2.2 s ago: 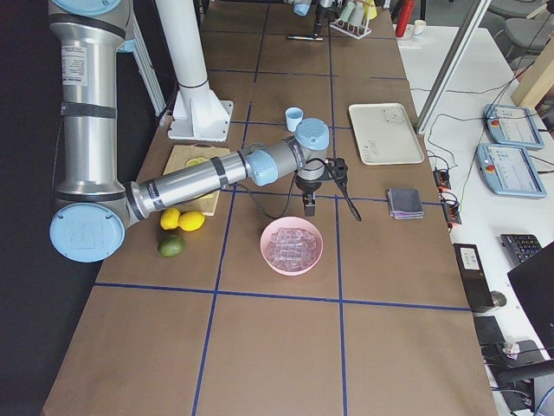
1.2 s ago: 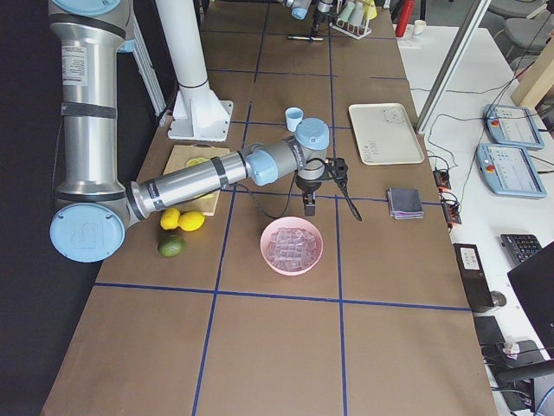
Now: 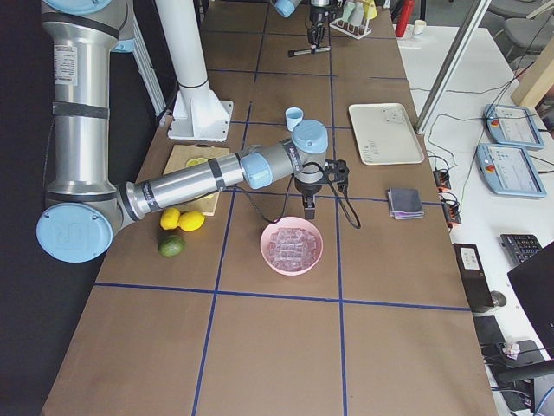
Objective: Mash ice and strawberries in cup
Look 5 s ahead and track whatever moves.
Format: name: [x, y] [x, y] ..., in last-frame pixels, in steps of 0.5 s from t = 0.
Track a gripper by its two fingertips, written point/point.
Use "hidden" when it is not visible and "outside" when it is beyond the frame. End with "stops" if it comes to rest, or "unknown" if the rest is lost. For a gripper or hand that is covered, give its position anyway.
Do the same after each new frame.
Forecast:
metal muddler with black tip: [309, 51] [309, 75] [309, 85] [308, 86] [303, 91] [297, 96] [297, 99] [296, 98] [299, 95] [312, 85] [325, 76]
robot's left gripper: [317, 51]/[315, 52] [317, 75]/[313, 77] [322, 71]/[317, 73] [316, 76]/[312, 78] [308, 84]/[303, 87] [303, 89]/[299, 92] [303, 91]/[298, 94] [302, 92]/[298, 94] [303, 85]/[298, 88] [317, 70]/[313, 73] [333, 67]/[330, 71]
robot's right gripper: [308, 191]/[309, 216] [302, 195]/[302, 222] [297, 198]/[296, 225] stops

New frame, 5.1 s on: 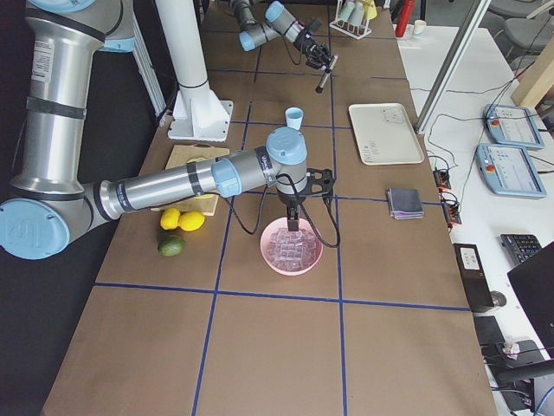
metal muddler with black tip: [327, 74] [321, 53] [315, 34] [309, 34] [302, 34] [295, 34] stops
robot's left gripper: [336, 66]/[333, 69] [343, 43]/[342, 46] [322, 31]/[321, 35] [306, 31]/[306, 35] [302, 32]/[301, 36] [301, 33]/[301, 36] [301, 33]/[300, 37] [301, 34]/[301, 37] [301, 32]/[301, 38] [306, 25]/[306, 35] [316, 4]/[315, 12]
robot's right gripper: [296, 200]/[296, 227] [297, 201]/[296, 228] [297, 201]/[296, 228] [297, 202]/[296, 229] [297, 203]/[296, 230] [297, 203]/[296, 230] [297, 203]/[296, 230] [297, 204]/[296, 231] [297, 203]/[296, 230] [296, 204]/[296, 231] [293, 224]/[295, 252]

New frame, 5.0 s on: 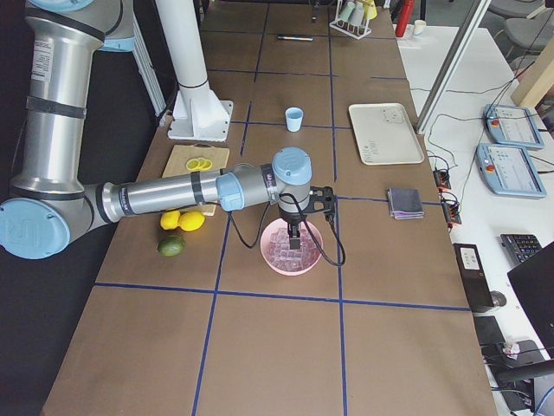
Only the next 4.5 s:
robot's left gripper: [316, 6]/[315, 14] outside outside stops
robot's right gripper: [293, 222]/[295, 250] [288, 240]/[292, 269] [286, 243]/[289, 273] [284, 247]/[287, 277] [282, 250]/[284, 280] stops

